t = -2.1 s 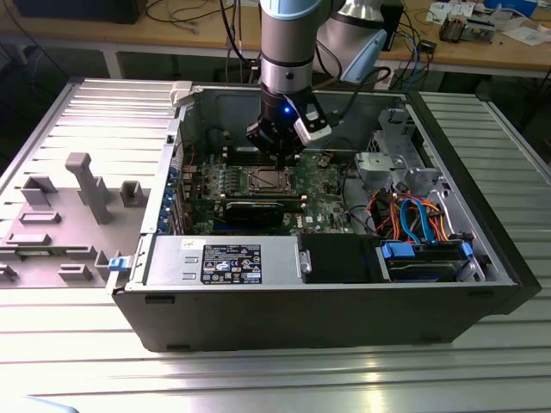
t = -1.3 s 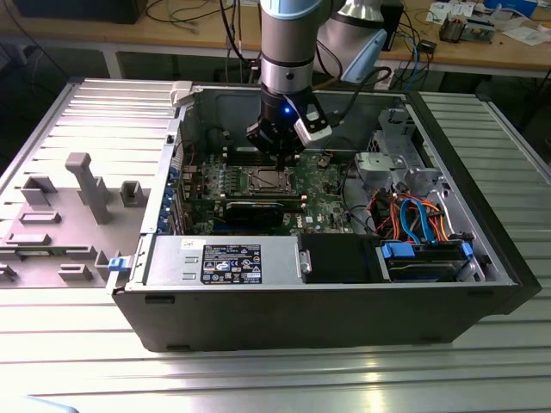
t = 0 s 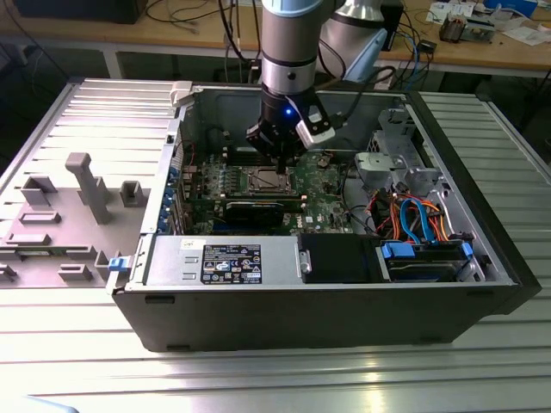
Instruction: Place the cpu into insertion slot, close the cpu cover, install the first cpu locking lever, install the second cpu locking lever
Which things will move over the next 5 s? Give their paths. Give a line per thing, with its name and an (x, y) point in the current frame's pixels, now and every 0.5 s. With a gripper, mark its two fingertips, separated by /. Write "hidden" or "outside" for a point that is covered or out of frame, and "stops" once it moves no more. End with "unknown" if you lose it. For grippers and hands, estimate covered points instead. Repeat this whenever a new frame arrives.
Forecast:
gripper: (280, 170)/(280, 170) (281, 172)/(280, 172) (281, 172)/(280, 172) (281, 172)/(280, 172) (280, 171)/(279, 171) (279, 174)/(279, 174) (279, 178)/(278, 178) (274, 180)/(274, 180) (271, 182)/(271, 182) stops

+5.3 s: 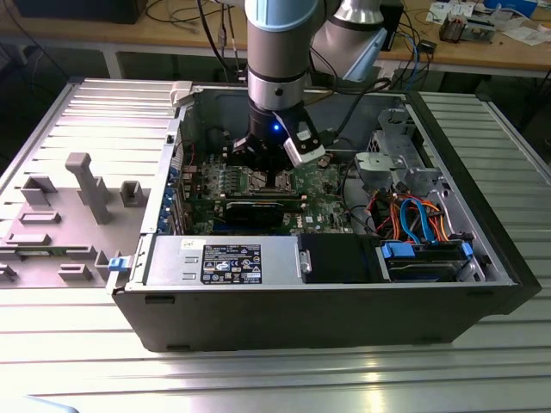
gripper: (270, 183)/(270, 183) (270, 183)/(270, 183) (270, 183)/(270, 183) (270, 183)/(270, 183) (270, 181)/(270, 181) (266, 183)/(266, 183) (261, 185)/(261, 185) (259, 191)/(259, 191) (256, 190)/(256, 190) stops

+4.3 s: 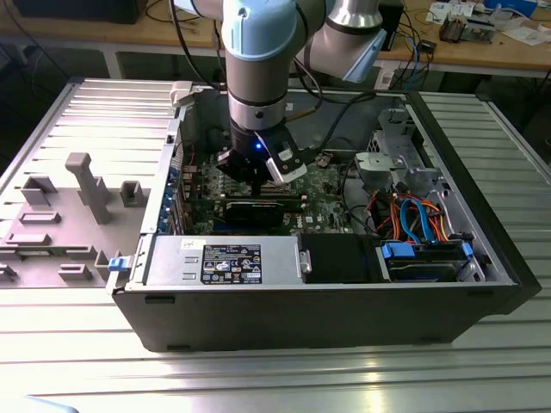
metal cpu locking lever: (265, 191) (268, 184) stops
gripper: (256, 190)/(256, 190) (256, 188)/(255, 188) (255, 183)/(255, 183) (255, 177)/(254, 177) (255, 168)/(254, 168) (258, 170)/(258, 170) (262, 174)/(261, 174) stops

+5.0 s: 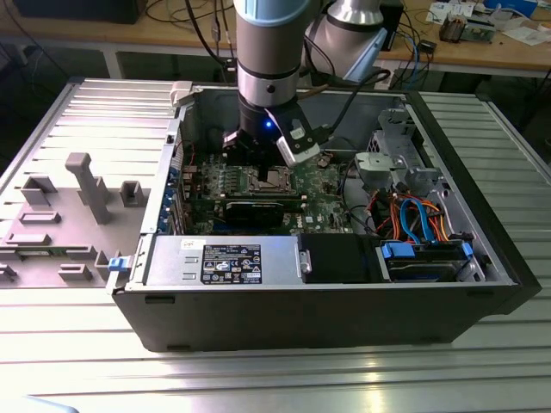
gripper: (262, 176)/(262, 176) (262, 177)/(261, 177) (261, 180)/(261, 180) (259, 183)/(259, 183) (255, 185)/(254, 185) stops

